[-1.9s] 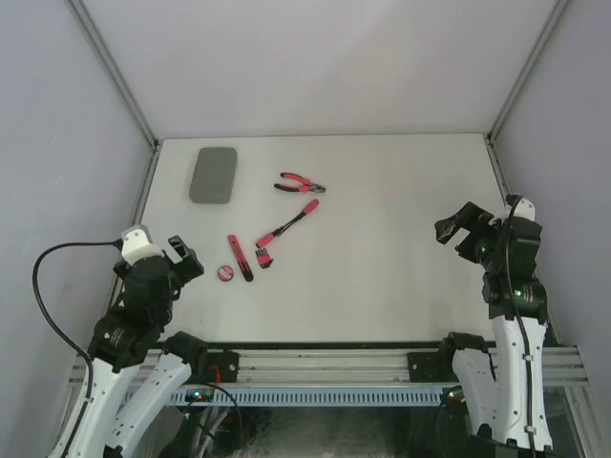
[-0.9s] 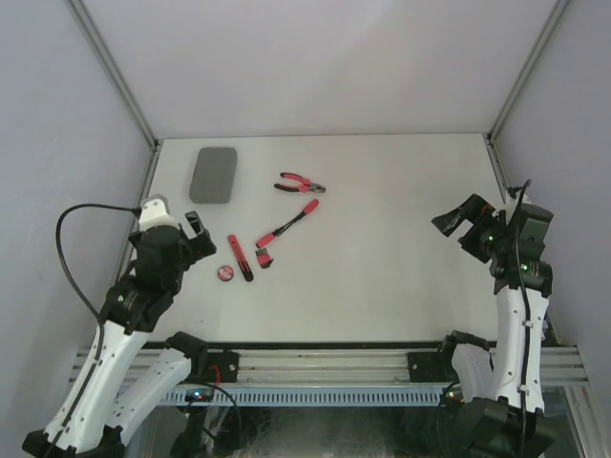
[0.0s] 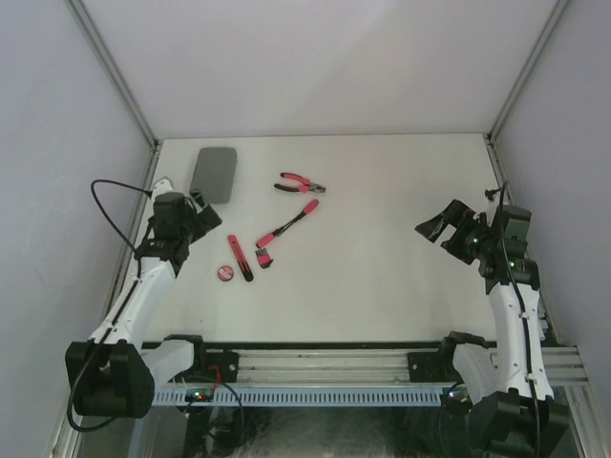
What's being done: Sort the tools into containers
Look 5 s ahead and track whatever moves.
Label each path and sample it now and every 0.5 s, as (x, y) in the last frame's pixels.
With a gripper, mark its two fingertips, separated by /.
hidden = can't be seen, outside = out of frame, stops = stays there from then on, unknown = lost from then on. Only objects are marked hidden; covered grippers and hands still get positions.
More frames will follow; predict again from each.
grey plastic tool case: (213, 175) (213, 175) (213, 175) (213, 175) (213, 175) (213, 175) (214, 175) (215, 176) (216, 176) (234, 189) (250, 205)
robot's left gripper: (188, 231)/(214, 214) (176, 209)/(199, 190) (184, 204)/(206, 185) (173, 181)/(193, 164) (183, 169)/(202, 154) (191, 173)/(208, 158) (195, 174)/(209, 159) (194, 181)/(208, 167) (197, 186)/(210, 175) (215, 200)/(228, 192) (231, 216)/(243, 209)
robot's right gripper: (417, 227)/(441, 242) (411, 232)/(436, 246) (415, 232)/(438, 249) (412, 234)/(437, 249) (409, 236)/(435, 249) (406, 237)/(431, 249) (404, 238)/(429, 250) (403, 237)/(427, 249) stops

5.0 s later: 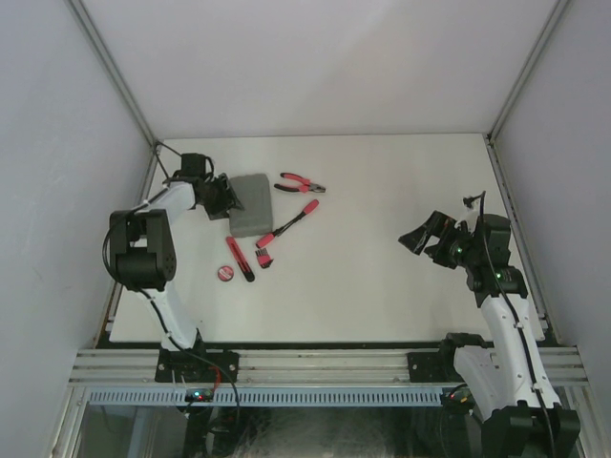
grey plastic tool case: (250, 205) (274, 212) (291, 221) (303, 227) (303, 228) (303, 228) (306, 227) (310, 229) (307, 240) stops
red and black pliers: (300, 183) (322, 184) (326, 183) stops
red-handled screwdriver: (300, 215) (305, 217) (324, 217) (336, 218) stops
red-handled screwdriver: (275, 234) (295, 244) (315, 245) (330, 245) (330, 245) (331, 245) (331, 245) (337, 245) stops
robot's left gripper: (231, 216)/(243, 209) (255, 221)/(266, 216) (277, 231)/(288, 228) (274, 239)/(291, 235) (263, 237)/(284, 232) (264, 229)/(283, 224) (278, 223)/(292, 218) (288, 233)/(296, 231) (281, 250)/(291, 247) (257, 243)/(272, 239) (204, 217)/(231, 205)
robot's right gripper: (400, 238)/(424, 248) (396, 241)/(419, 250) (393, 245)/(417, 253) (390, 246)/(415, 254) (390, 246)/(415, 254) (392, 246)/(418, 255) (393, 250)/(419, 258) (392, 253)/(417, 262) (396, 265)/(420, 273) (412, 265)/(439, 276) (420, 252)/(450, 265)

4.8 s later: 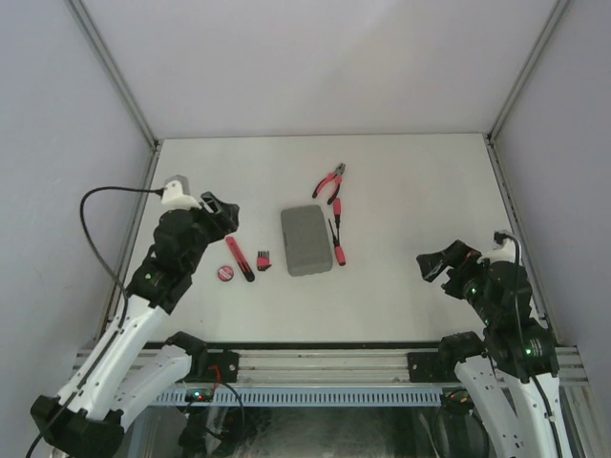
grey plastic tool case: (306, 240) (306, 240) (306, 240) (306, 240) (306, 240) (306, 240) (315, 247) (329, 262) (338, 274) stops
red-handled screwdriver: (337, 244) (337, 244) (337, 244) (337, 244) (337, 244) (337, 244) (342, 244) (353, 239) (358, 240) stops
robot's left gripper: (217, 214)/(236, 206) (204, 229)/(232, 216) (223, 241)/(249, 229) (249, 242)/(272, 232) (266, 236)/(286, 229) (281, 241)/(297, 236) (293, 246)/(306, 244) (309, 262)/(323, 261) (316, 276)/(333, 276) (297, 263)/(320, 263) (252, 245)/(283, 240)
robot's right gripper: (420, 256)/(448, 269) (406, 244)/(435, 257) (363, 237)/(393, 243) (326, 220)/(353, 222) (315, 226)/(331, 227) (316, 233)/(328, 234) (324, 242)/(334, 243) (340, 259)/(351, 260) (346, 272)/(362, 273) (350, 262)/(373, 264) (376, 243)/(407, 248)

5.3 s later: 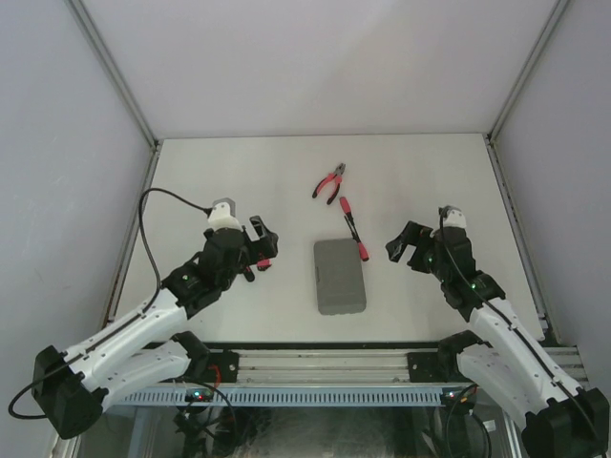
robot's left gripper: (245, 243)/(275, 235) (242, 247)/(270, 238) (267, 261)/(296, 258) (288, 271)/(313, 270) (300, 271)/(322, 270) (306, 267)/(322, 266) (302, 270)/(314, 270) (303, 271)/(311, 271) (306, 273)/(311, 273) (309, 269)/(312, 269) (313, 265)/(314, 265)
robot's right gripper: (387, 245)/(417, 253) (391, 247)/(418, 257) (361, 261)/(387, 266) (347, 270)/(368, 272) (345, 269)/(362, 271) (346, 269)/(358, 270) (346, 267)/(355, 268) (345, 266)/(355, 268) (345, 267)/(355, 268) (348, 265)/(357, 266) (350, 266)/(359, 268)

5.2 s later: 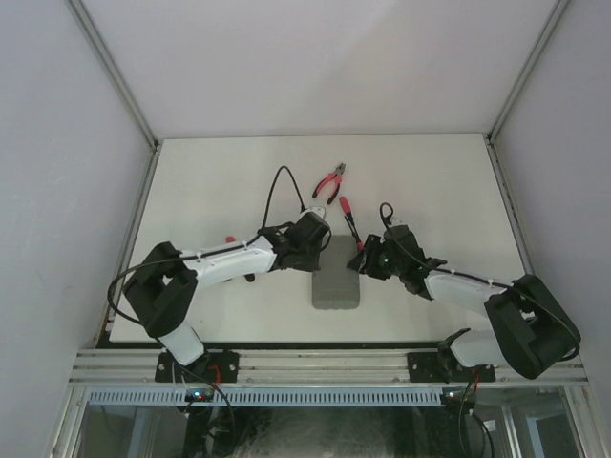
robot's left gripper: (313, 265)/(313, 265) (307, 262)/(307, 262) (295, 263)/(295, 263) (286, 265)/(287, 265) (295, 256)/(306, 258) (297, 263)/(308, 264) (293, 264)/(304, 264) (295, 264)/(302, 264) (285, 268)/(292, 268) (289, 261)/(299, 261) (295, 265)/(305, 265)

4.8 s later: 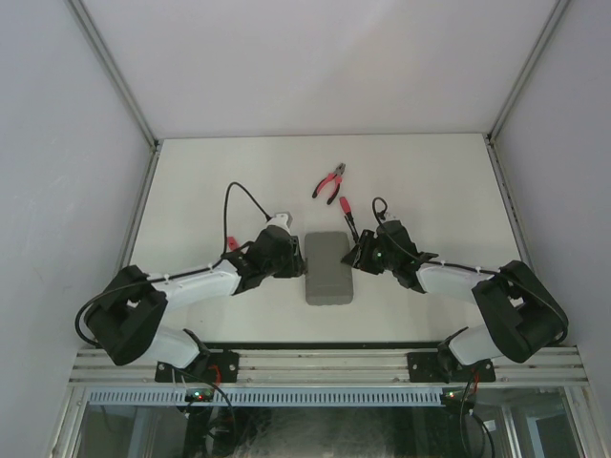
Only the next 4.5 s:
grey plastic tool case: (328, 268) (328, 268) (328, 267) (327, 267) (327, 267) (327, 267) (327, 267) (326, 268) (321, 271) (311, 272)
robot's right gripper: (344, 263)/(352, 265) (344, 262)/(352, 265) (344, 262)/(352, 264) (343, 262)/(351, 264) (342, 262)/(350, 264) (342, 262)/(350, 264) (342, 262)/(350, 264) (346, 264)/(362, 267) (364, 263)/(387, 267) (370, 264)/(392, 268)

